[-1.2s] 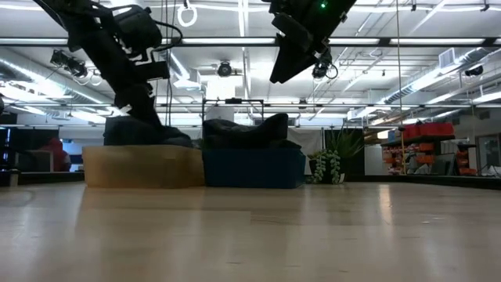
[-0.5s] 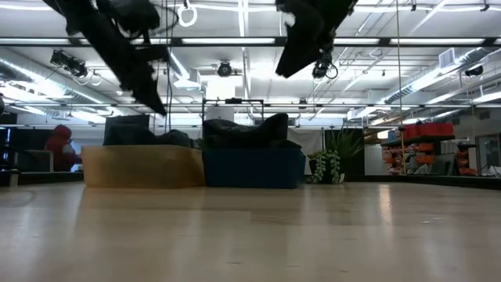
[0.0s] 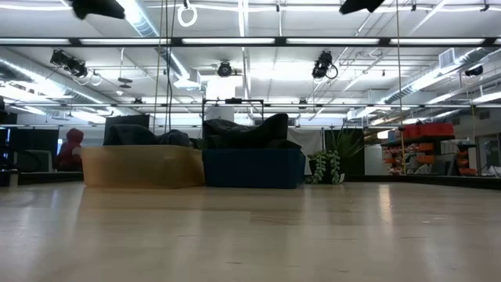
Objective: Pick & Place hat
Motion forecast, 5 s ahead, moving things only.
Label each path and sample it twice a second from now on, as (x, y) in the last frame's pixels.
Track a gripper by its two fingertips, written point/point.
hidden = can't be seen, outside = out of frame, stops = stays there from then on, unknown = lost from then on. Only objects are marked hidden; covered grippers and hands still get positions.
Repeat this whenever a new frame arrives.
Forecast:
robot's left gripper: (125, 19)/(125, 14) (121, 44)/(122, 40) (138, 75)/(139, 71) (139, 91)/(140, 88) stops
robot's right gripper: (348, 4)/(340, 16) (372, 18)/(363, 31) (379, 51)/(372, 61) (383, 89)/(375, 95) (382, 86)/(375, 93) (393, 89)/(385, 95) (403, 78)/(389, 85) stops

